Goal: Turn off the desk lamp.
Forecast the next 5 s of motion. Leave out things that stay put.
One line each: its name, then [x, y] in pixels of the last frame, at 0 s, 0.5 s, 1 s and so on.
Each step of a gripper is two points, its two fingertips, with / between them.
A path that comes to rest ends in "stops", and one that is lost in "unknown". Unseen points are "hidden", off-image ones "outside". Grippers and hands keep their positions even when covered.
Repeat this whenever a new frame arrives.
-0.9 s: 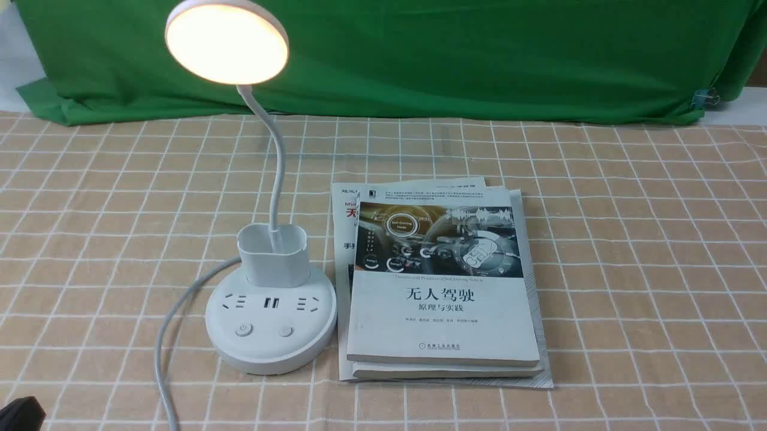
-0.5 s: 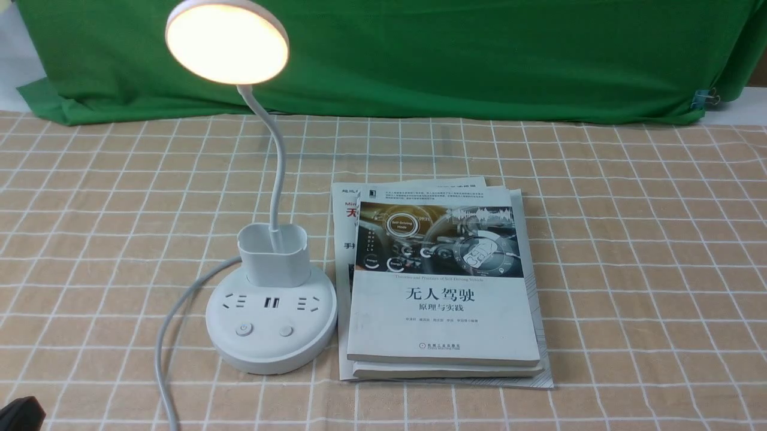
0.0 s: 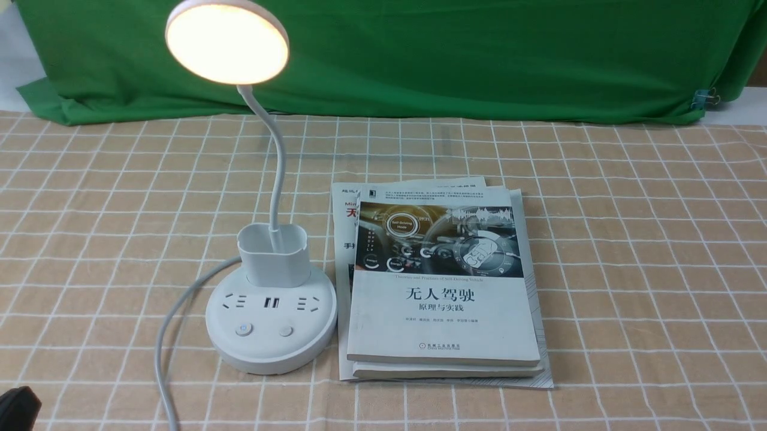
robot's left gripper: [9, 406]/[9, 406] outside [59, 389]/[59, 389] [264, 344]/[264, 344] [296, 349]/[296, 349] [291, 315]/[291, 315] [289, 338]/[289, 338] [291, 326]/[292, 326] [292, 299]/[292, 299] [194, 324]/[194, 324] [158, 379]/[158, 379]

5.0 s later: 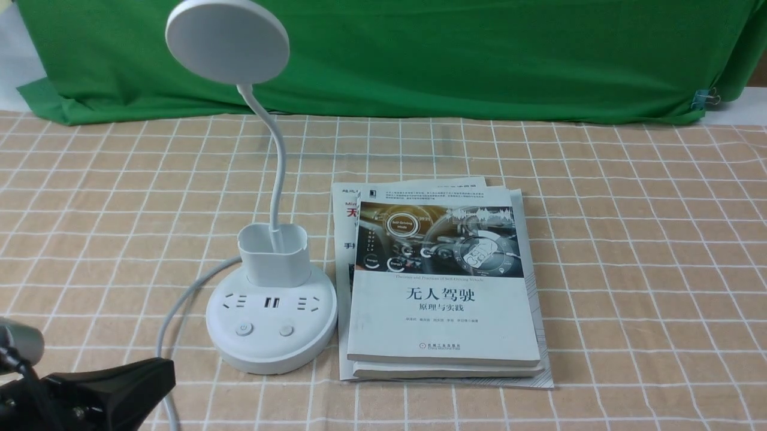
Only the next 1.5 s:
robot's left gripper: [158, 379]/[158, 379] [41, 376]/[41, 376] [16, 413]/[17, 413] [24, 415]/[24, 415]

